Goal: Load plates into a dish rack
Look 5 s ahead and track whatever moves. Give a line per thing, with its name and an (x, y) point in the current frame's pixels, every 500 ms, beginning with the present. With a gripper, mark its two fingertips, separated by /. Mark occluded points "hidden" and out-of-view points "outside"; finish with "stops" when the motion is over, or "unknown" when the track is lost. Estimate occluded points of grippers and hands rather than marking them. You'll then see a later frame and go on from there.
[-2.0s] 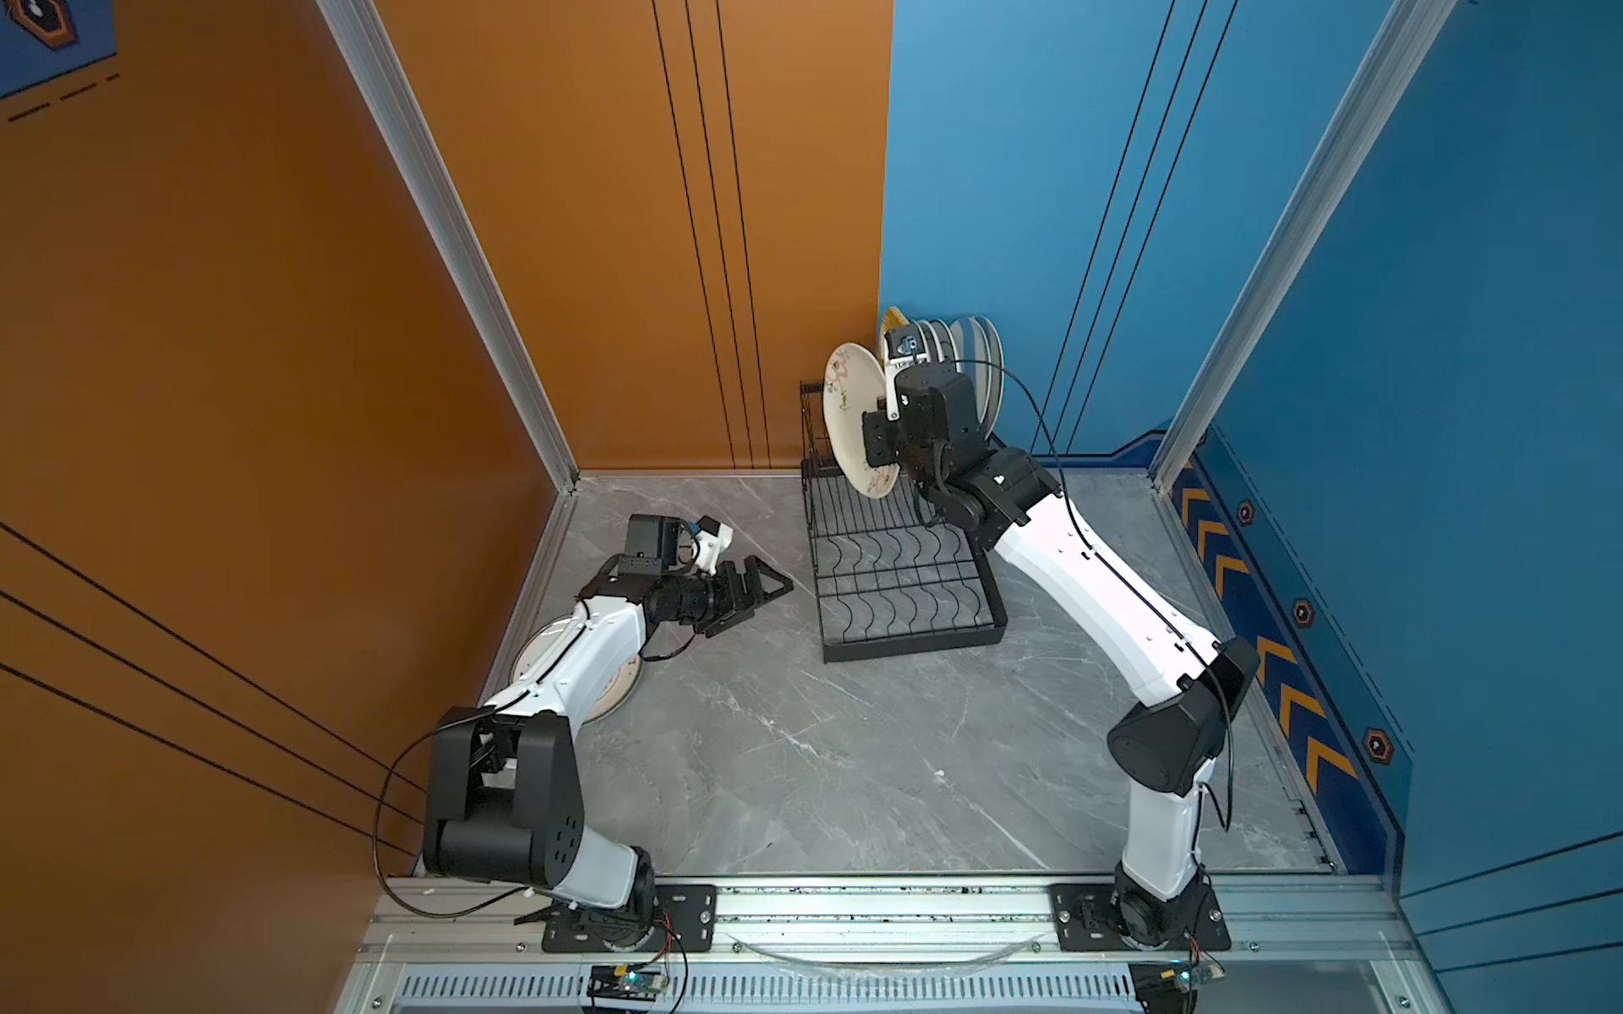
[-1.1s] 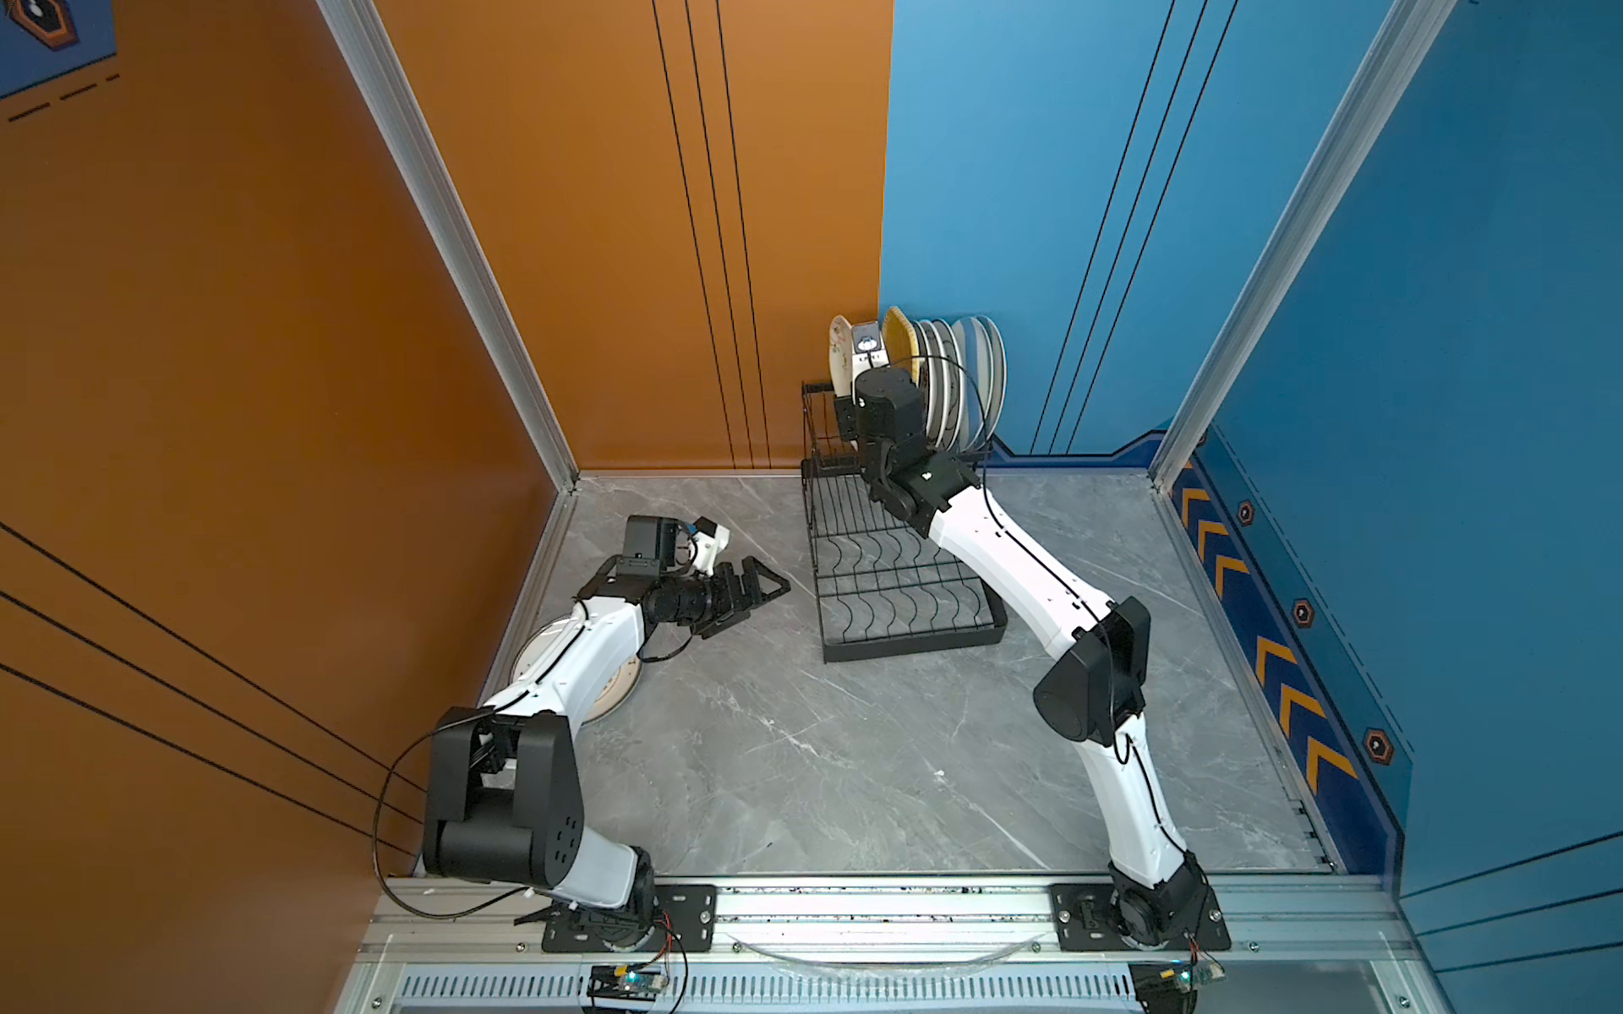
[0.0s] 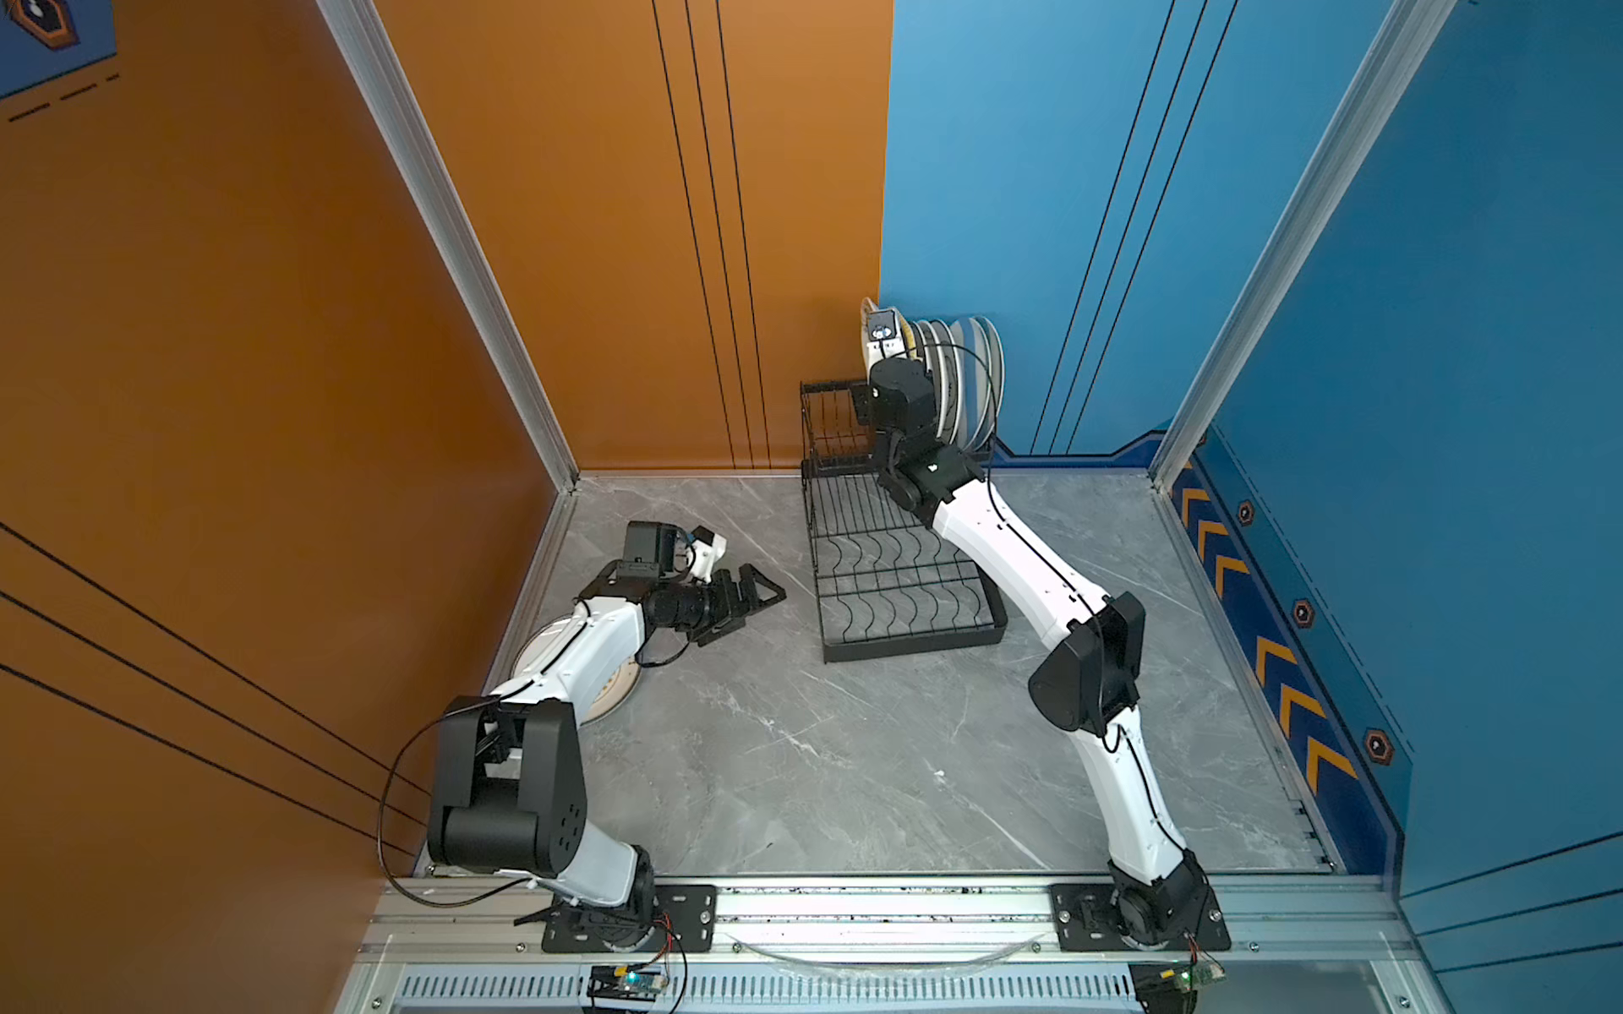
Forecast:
robot's left gripper: (745, 620)/(783, 595) (745, 625)/(783, 599) (743, 627)/(781, 602) (737, 622)/(776, 596) (677, 611)/(724, 581) (587, 597)/(635, 566) (548, 602)/(586, 580) (525, 622)/(563, 602) (521, 630)/(558, 611) (518, 638)/(557, 617) (535, 649)/(572, 627)
robot's right gripper: (893, 354)/(902, 353) (894, 364)/(902, 363) (892, 375)/(900, 374) (878, 372)/(906, 369) (882, 356)/(931, 352) (912, 430)/(969, 426) (924, 492)/(983, 489) stops

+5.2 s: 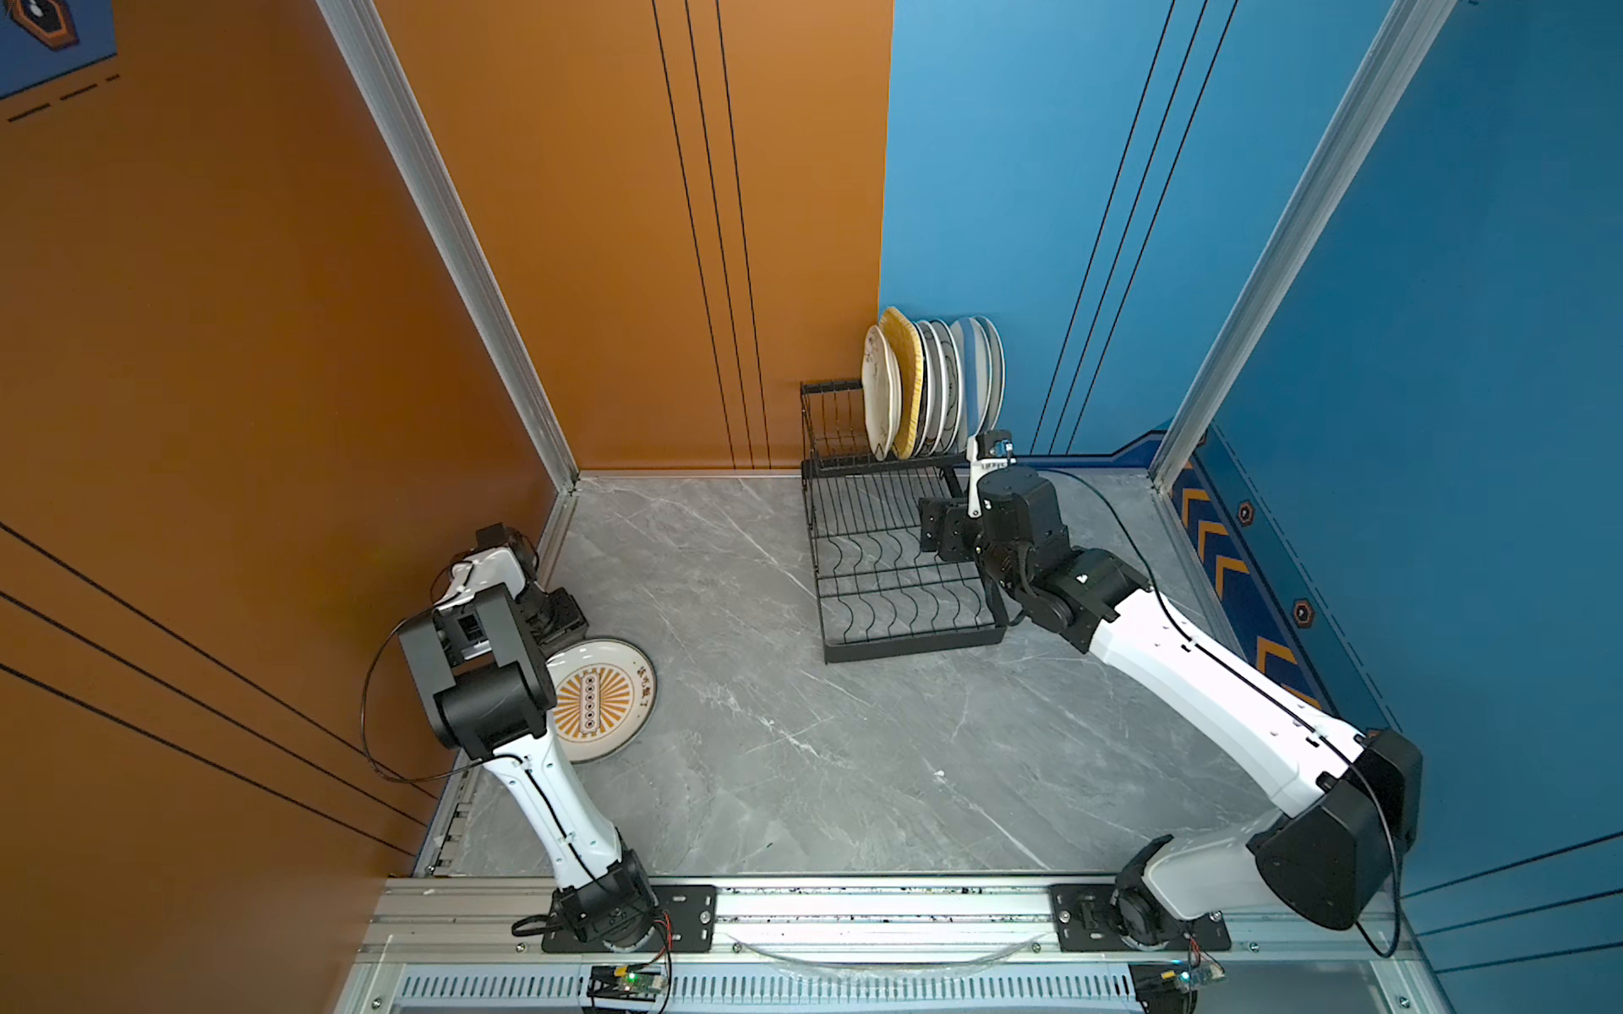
orange sunburst plate: (591, 700) (608, 714) (603, 709) (600, 705) (603, 705) (606, 702) (678, 678) (705, 672) (706, 672) (714, 666) (721, 658)
robot's left gripper: (548, 657)/(584, 635) (551, 670)/(603, 631) (540, 717)/(584, 663) (536, 732)/(580, 678) (531, 725)/(578, 672) (536, 729)/(586, 680) (610, 683)/(662, 650) (645, 669)/(689, 641) (651, 688)/(677, 662) (667, 684)/(670, 681) (673, 676)/(675, 673)
robot's right gripper: (922, 503)/(984, 500) (927, 508)/(990, 505) (929, 508)/(993, 505) (931, 509)/(996, 507) (934, 513)/(1000, 510) (940, 511)/(1007, 509) (945, 515)/(1012, 514) (940, 530)/(1005, 527) (931, 542)/(991, 540) (937, 540)/(994, 540) (931, 564)/(984, 569)

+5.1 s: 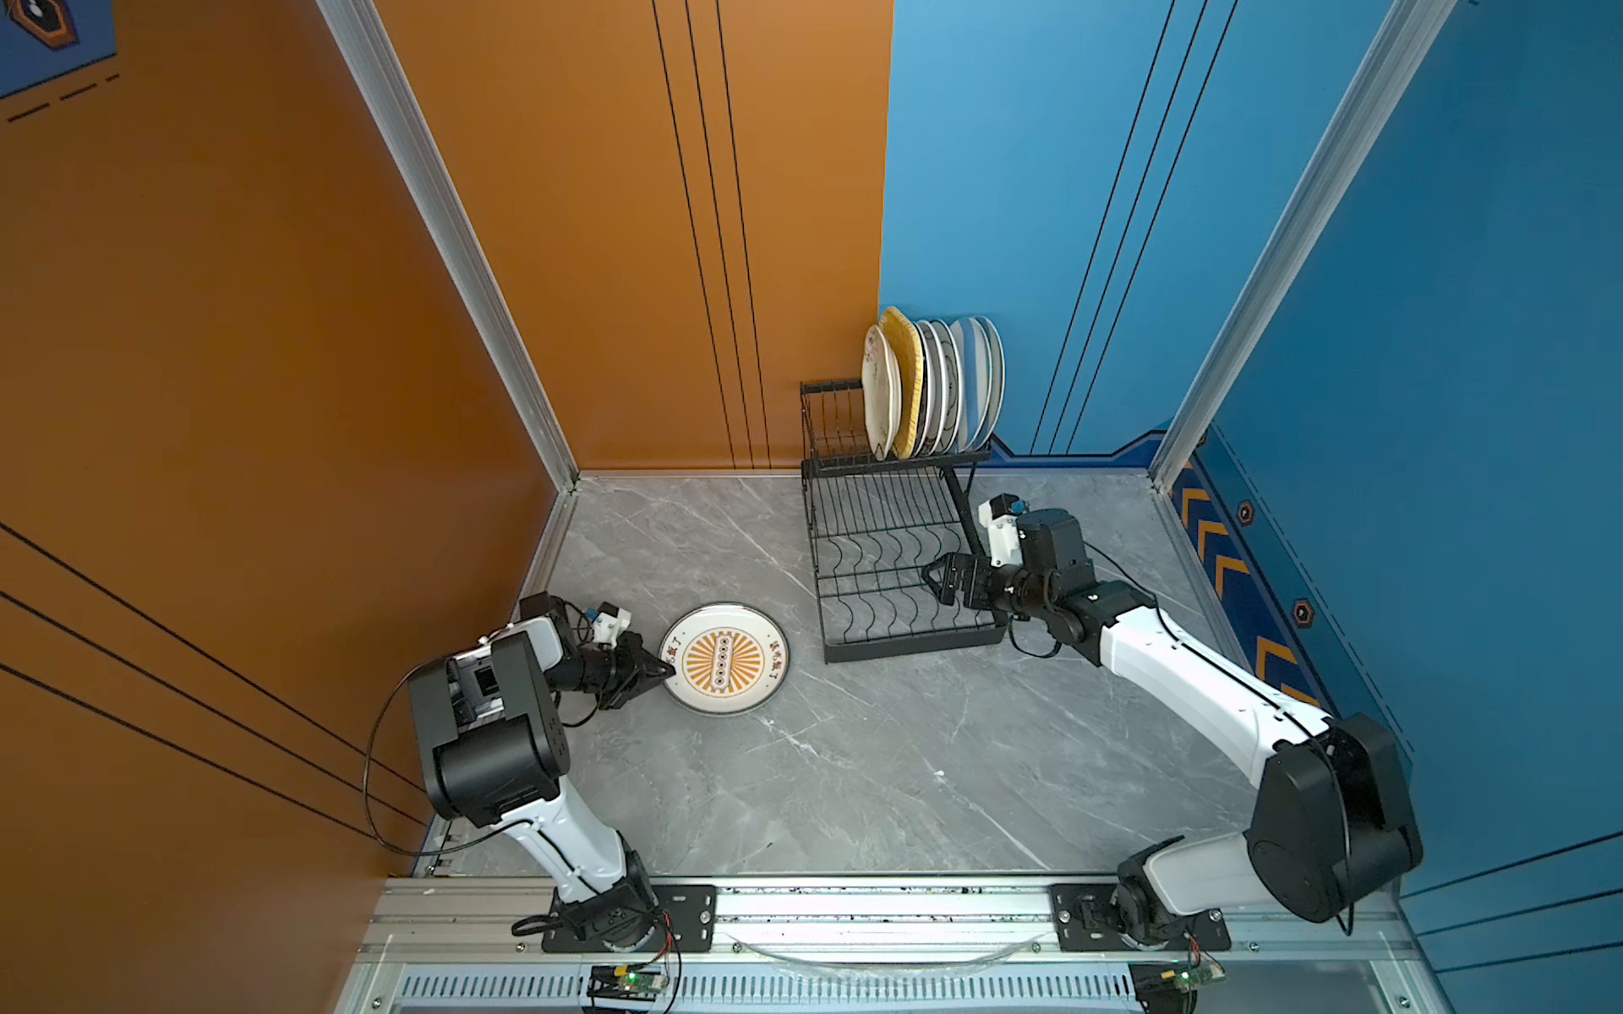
orange sunburst plate: (723, 657) (744, 630) (791, 588) (832, 588) (835, 590) (842, 587) (863, 539) (855, 473) (847, 407) (845, 371) (851, 375)
robot's left gripper: (672, 674)/(674, 671) (677, 639)/(679, 637) (734, 594)/(736, 593) (775, 589)/(777, 587) (779, 587)/(781, 586) (772, 592)/(789, 579) (720, 590)/(761, 566) stops
robot's right gripper: (924, 573)/(974, 578) (900, 589)/(945, 598) (870, 573)/(905, 586) (861, 569)/(876, 578) (863, 575)/(865, 577) (870, 586)/(872, 587) (898, 522)/(902, 522) (912, 425)/(917, 424) (875, 389)/(880, 388) (871, 367)/(876, 367) (877, 367)/(881, 367)

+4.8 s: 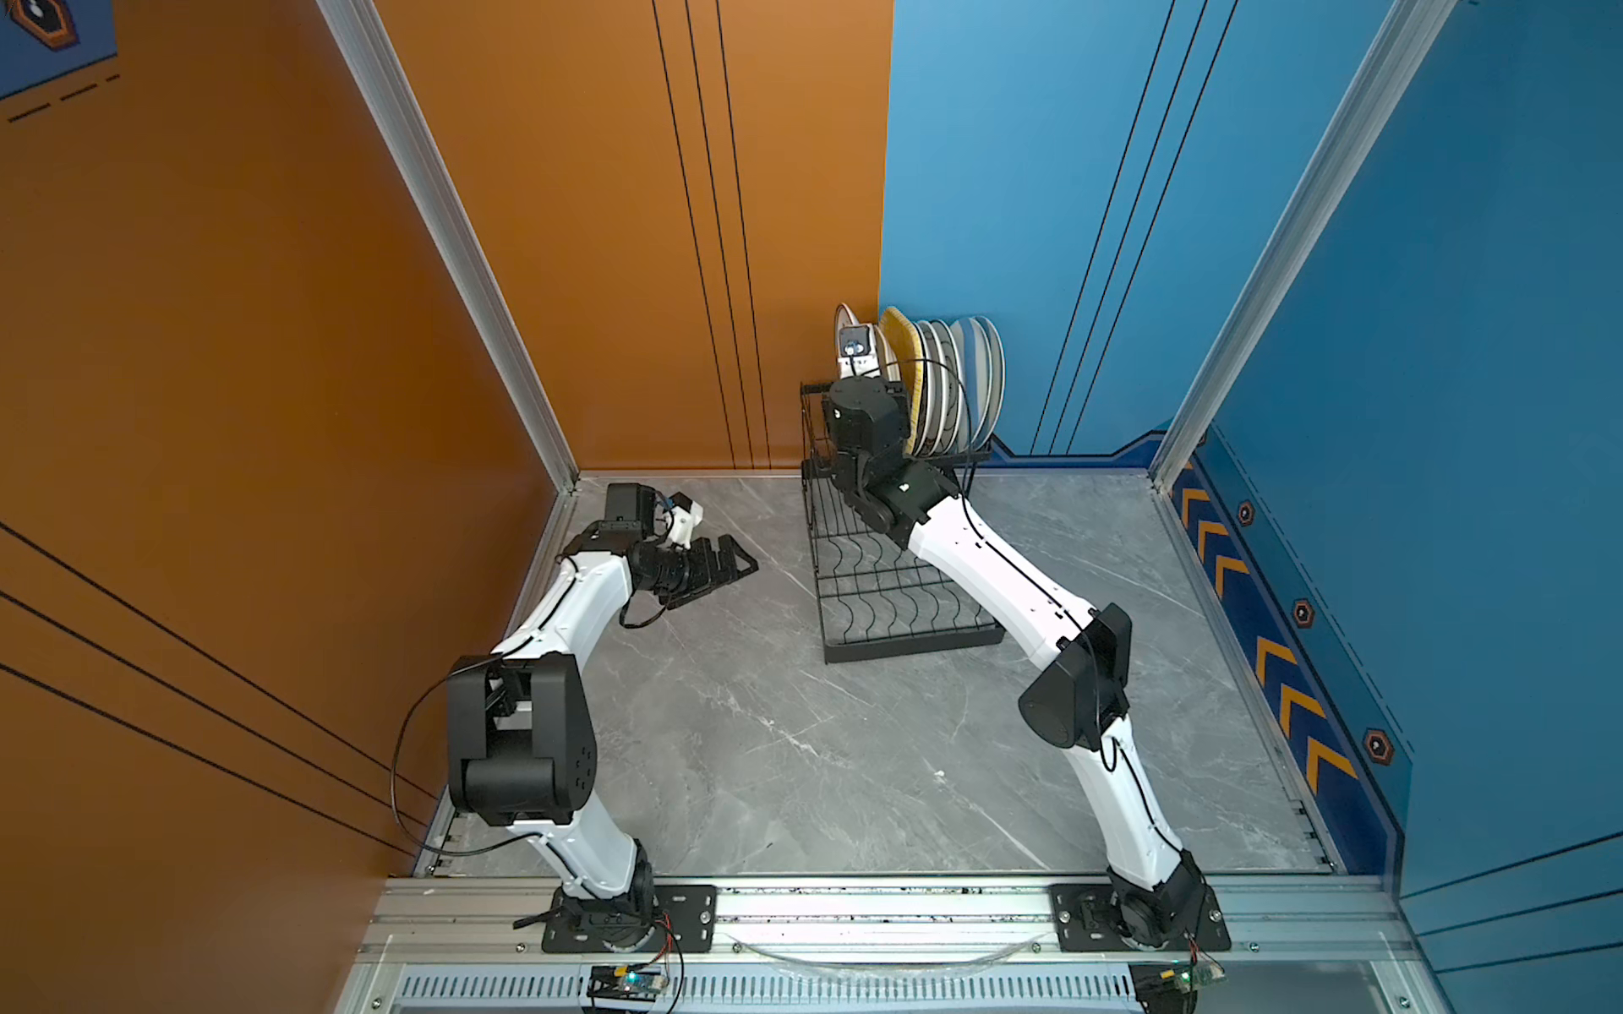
orange sunburst plate: (849, 375) (852, 375) (853, 378) (856, 378) (857, 381) (857, 388) (858, 390) (864, 390) stops

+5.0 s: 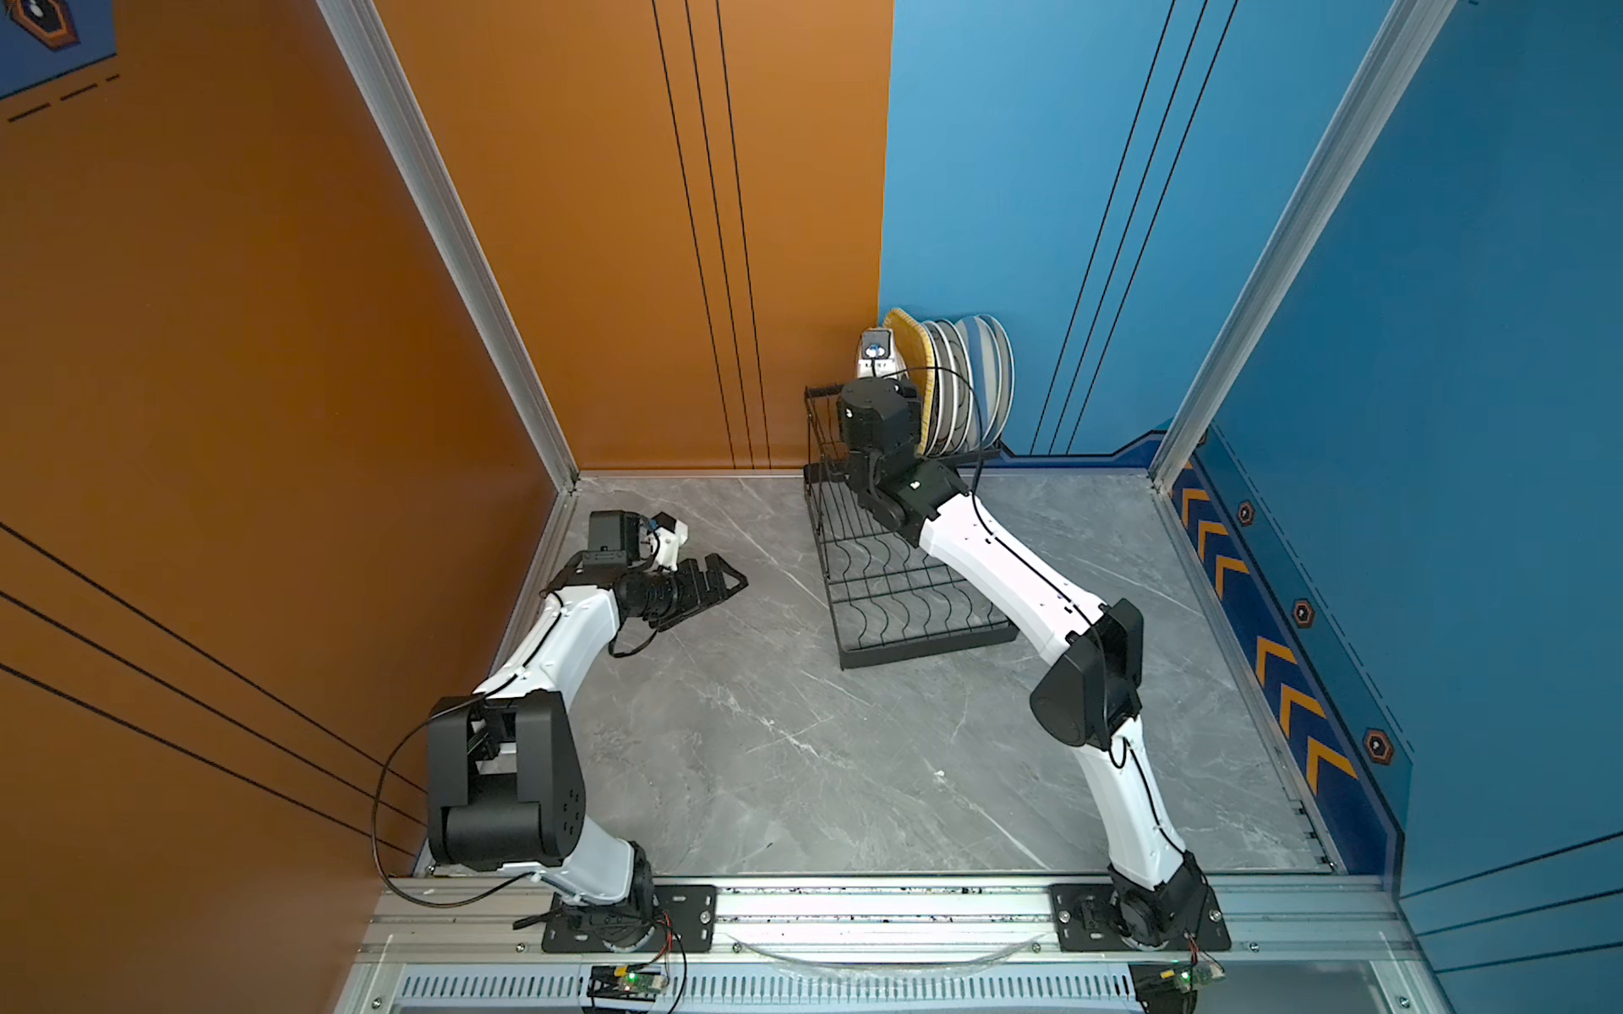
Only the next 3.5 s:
robot's left gripper: (701, 604)/(744, 582) (709, 600)/(752, 579) (697, 583)/(745, 568) (670, 588)/(725, 578) (652, 592)/(710, 587) (634, 591)/(695, 588) (632, 608)/(692, 604) (634, 609)/(695, 605)
robot's right gripper: (875, 375)/(906, 376) (933, 352)/(983, 358) (1021, 476)/(1090, 484) (1091, 565)/(1163, 582) (1080, 606)/(1145, 618) (1059, 604)/(1122, 612) stops

